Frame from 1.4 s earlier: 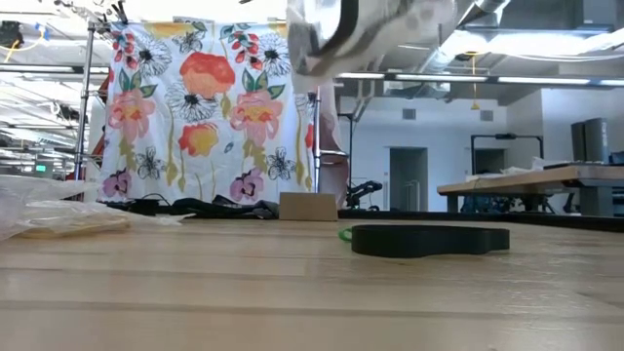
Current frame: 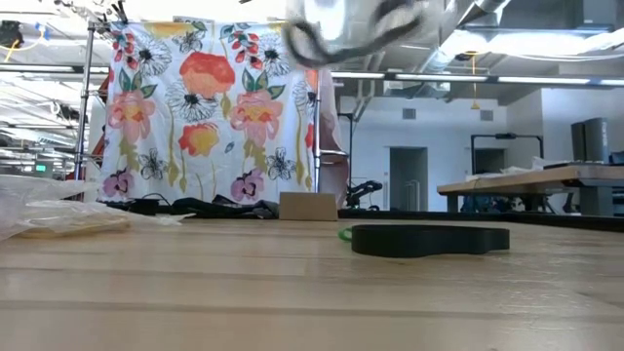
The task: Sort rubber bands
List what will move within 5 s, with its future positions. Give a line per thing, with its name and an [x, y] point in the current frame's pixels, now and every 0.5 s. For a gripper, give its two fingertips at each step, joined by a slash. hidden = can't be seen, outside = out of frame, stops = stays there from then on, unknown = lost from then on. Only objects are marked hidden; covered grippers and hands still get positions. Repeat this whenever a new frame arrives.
clear plastic bag: [359, 18] [379, 14] [399, 11] [419, 8] [427, 9] [438, 7] [433, 7] [427, 7] [425, 4] hidden hidden
wide black rubber band: [356, 10] [370, 8] [385, 6] [400, 4] [411, 4] hidden hidden hidden hidden hidden hidden
wide black rubber band: [353, 35] [373, 28] [394, 21] [414, 14] [422, 11] [432, 6] [429, 4] [422, 2] hidden hidden hidden

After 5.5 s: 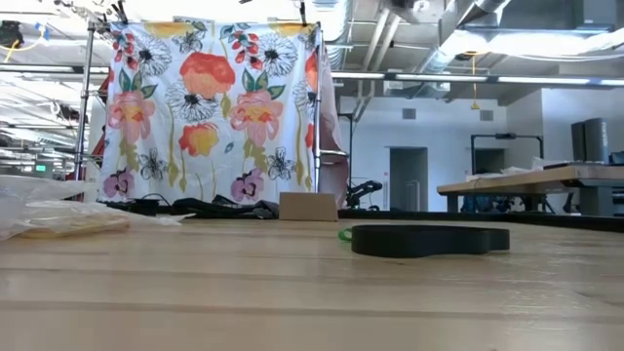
clear plastic bag: [409, 6] [393, 11] [382, 11] [370, 9] [355, 6] [349, 5] [359, 6] [348, 4] [401, 37] [390, 48] [416, 32]
wide black rubber band: [402, 7] [392, 10] [378, 11] [364, 9] [351, 6] [346, 6] [356, 7] [345, 4] [390, 57] [398, 75] [427, 51]

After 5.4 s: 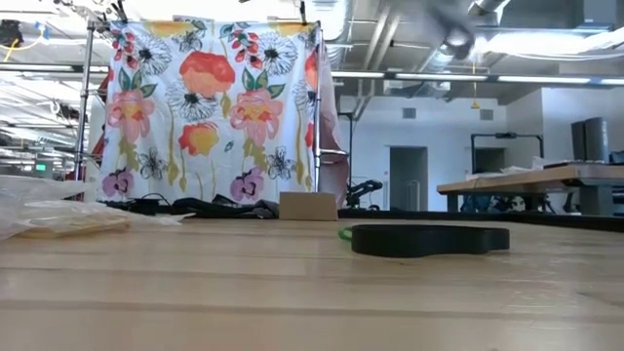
clear plastic bag: [436, 20] [394, 63] [364, 87] [353, 80] [342, 73] [345, 69] [357, 66] [361, 70] [353, 83] [364, 84] [363, 85]
wide black rubber band: hidden hidden [356, 20] [365, 33] [374, 46] [365, 62] [344, 79] [321, 92] [317, 61] [327, 56] [328, 71]
wide black rubber band: [450, 31] [398, 92] [362, 125] [350, 119] [338, 113] [343, 109] [359, 107] [365, 110] [352, 121] [363, 115] [365, 115]
robot's left gripper: outside outside outside outside outside [357, 8]/[357, 8] [342, 37]/[342, 37] [334, 49]/[334, 49] [340, 15]/[340, 15] [351, 17]/[351, 17] [348, 25]/[348, 25]
robot's right gripper: outside [370, 15]/[370, 15] [355, 31]/[355, 31] [349, 5]/[349, 5] [347, 9]/[347, 9] [347, 8]/[347, 8] [356, 13]/[356, 13] [352, 6]/[352, 6] [349, 24]/[349, 24] [351, 24]/[351, 24] [346, 25]/[346, 25]

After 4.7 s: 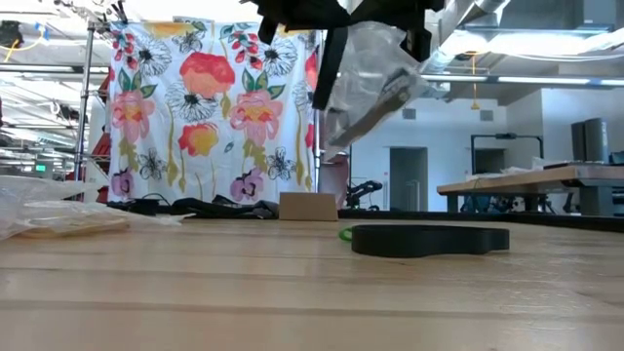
clear plastic bag: [371, 83] [359, 86] [376, 85] [389, 85] [381, 95] [379, 106] [382, 109] [388, 115] [386, 114] [384, 112] [382, 111]
wide black rubber band: [330, 66] [328, 74] [322, 97] [325, 118] [322, 133] [313, 145] [318, 136] [340, 78] [348, 54] [355, 29] [361, 9]
wide black rubber band: [369, 111] [363, 117] [381, 114] [395, 106] [383, 113] [380, 130] [382, 142] [389, 146] [387, 146] [384, 146] [381, 145]
robot's left gripper: [351, 26]/[351, 26] [346, 29]/[346, 29] [349, 60]/[349, 60] [358, 71]/[358, 71] [347, 91]/[347, 91] [336, 105]/[336, 105] [346, 91]/[346, 91] [362, 30]/[362, 30] outside outside outside
robot's right gripper: [349, 22]/[349, 22] [345, 27]/[345, 27] [349, 28]/[349, 28] [341, 33]/[341, 33] [352, 36]/[352, 36] [370, 52]/[370, 52] [378, 60]/[378, 60] [383, 65]/[383, 65] [378, 61]/[378, 61] [378, 62]/[378, 62] [373, 57]/[373, 57]

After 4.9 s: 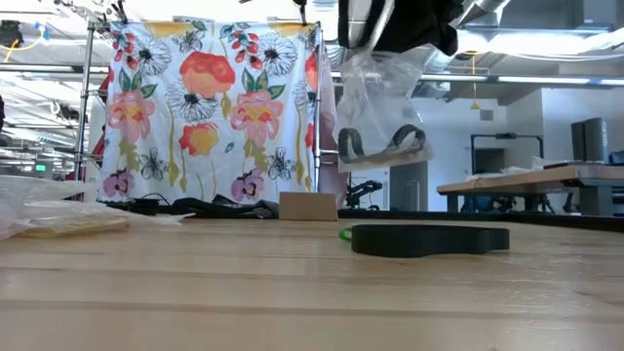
clear plastic bag: [382, 111] [379, 108] [368, 103] [362, 98] [361, 92] [376, 71] [379, 73] [381, 83] [386, 95] [402, 110] [411, 119]
wide black rubber band: [361, 10] [364, 6] [362, 11] [355, 25] [350, 30] [345, 55] [346, 62] [343, 81] [339, 107] [340, 140] [346, 172]
wide black rubber band: [382, 145] [378, 143] [367, 137] [362, 132] [362, 125] [383, 102] [383, 107] [384, 116] [390, 124] [410, 132] [422, 142]
robot's left gripper: outside outside outside [361, 9]/[361, 9] [361, 8]/[361, 8] [360, 8]/[360, 8] [361, 7]/[361, 7] [355, 38]/[355, 38] [354, 51]/[354, 51] [375, 95]/[375, 95] [377, 144]/[377, 144]
robot's right gripper: [373, 57]/[373, 57] [372, 54]/[372, 54] [368, 50]/[368, 50] [359, 43]/[359, 43] [358, 40]/[358, 40] [364, 7]/[364, 7] [367, 11]/[367, 11] [357, 32]/[357, 32] [359, 35]/[359, 35] [373, 54]/[373, 54] [381, 63]/[381, 63]

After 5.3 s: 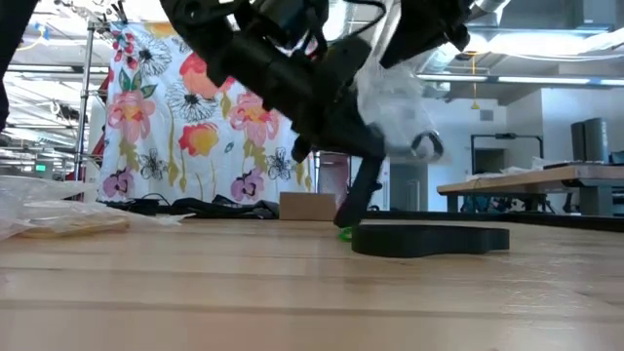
clear plastic bag: [400, 113] [411, 130] [427, 137] [431, 131] [432, 125] [424, 117] [419, 113] [422, 143] [428, 166] [434, 188] [417, 207]
wide black rubber band: [360, 190] [361, 156] [373, 105] [370, 119] [365, 132] [357, 146] [359, 173] [357, 186] [355, 188] [352, 187] [360, 149]
wide black rubber band: [414, 148] [414, 162] [429, 167] [433, 160] [435, 153] [430, 141] [427, 135] [424, 173] [425, 194] [428, 211] [414, 218]
robot's left gripper: [380, 160]/[380, 160] [375, 95]/[375, 95] [391, 54]/[391, 54] [392, 68]/[392, 68] [388, 88]/[388, 88] [384, 100]/[384, 100] [383, 129]/[383, 129] [370, 155]/[370, 155] [369, 158]/[369, 158] [364, 160]/[364, 160] [399, 71]/[399, 71]
robot's right gripper: [382, 61]/[382, 61] [404, 77]/[404, 77] [407, 78]/[407, 79] [395, 72]/[395, 72] [392, 70]/[392, 70] [380, 60]/[380, 60] [377, 52]/[377, 52] [405, 76]/[405, 76] [432, 119]/[432, 119] [448, 147]/[448, 147] [432, 191]/[432, 191]

